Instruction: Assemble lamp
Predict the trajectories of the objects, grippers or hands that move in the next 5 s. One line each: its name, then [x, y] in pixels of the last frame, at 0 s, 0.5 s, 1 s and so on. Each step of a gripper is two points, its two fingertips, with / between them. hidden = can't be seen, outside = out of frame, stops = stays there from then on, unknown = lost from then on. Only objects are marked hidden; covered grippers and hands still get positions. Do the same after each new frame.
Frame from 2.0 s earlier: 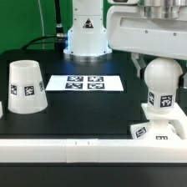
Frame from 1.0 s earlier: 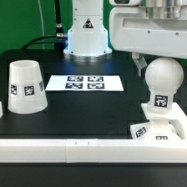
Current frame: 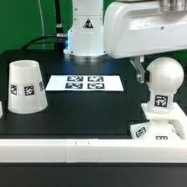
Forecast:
gripper: [148, 80]/outside [150, 83]/[182, 74] [160, 87]/[171, 75] [169, 89]/[160, 76] [169, 89]/[155, 78] [166, 89]/[156, 78] [158, 87]/[167, 78] [152, 86]/[172, 80] [146, 84]/[177, 81] [144, 81]/[180, 83] [148, 78]/[181, 86]

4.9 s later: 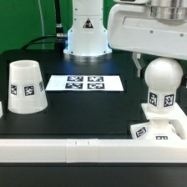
white lamp bulb: [163, 83] [164, 83] [164, 83] [164, 83] [164, 83] [161, 83] [156, 83] [155, 83] stops
white lamp base: [160, 127] [160, 127] [160, 127] [160, 127] [160, 127] [157, 127] [153, 127] [151, 127] stops
gripper: [147, 79]/[182, 85] [150, 78]/[181, 86] [148, 77]/outside [147, 81]/outside [151, 84]/[185, 77] [161, 85]/[176, 74] [168, 87]/[165, 76] [174, 89]/[158, 77] [164, 90]/[151, 78] [158, 91]/[148, 80] [155, 90]/[151, 80]

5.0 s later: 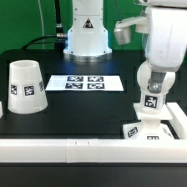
white lamp bulb: [155, 84] [156, 84] [158, 84] [158, 83] [157, 83] [157, 81] [159, 82] stops
white lamp base: [151, 127] [152, 127] [154, 127] [154, 126] [151, 124] [150, 123] [154, 125] stops
gripper: [155, 90]/[151, 80] [145, 88]/[161, 81] [142, 87]/[168, 82] [140, 84]/[173, 83] [140, 82]/[176, 85] [142, 80]/[179, 86] [139, 64]/[181, 67] [123, 47]/[164, 48] [91, 43]/[130, 42] [63, 43]/[100, 42] [41, 45]/[76, 44]

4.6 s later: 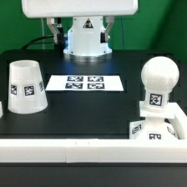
white lamp shade: [27, 88] [27, 88] [27, 88] [27, 88] [27, 88] [28, 85] [30, 78] [48, 63] [70, 47] [107, 30] [127, 16]
gripper: [63, 43]/[100, 42] [31, 45]/[66, 44] [20, 45]/[54, 45] [26, 62]/[59, 62] [29, 71]/[57, 71] [41, 71]/[44, 71] [44, 64]/[46, 64] [75, 36]/[77, 35] [77, 32]/[79, 31] [126, 8]/[128, 7] outside

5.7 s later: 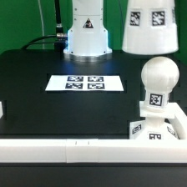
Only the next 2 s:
white lamp shade: [151, 20] [157, 48] [160, 70] [158, 80] [157, 88]
gripper: outside [179, 25]/[182, 24] [179, 48]/[182, 47] [175, 52]/[182, 51] [158, 53]/outside

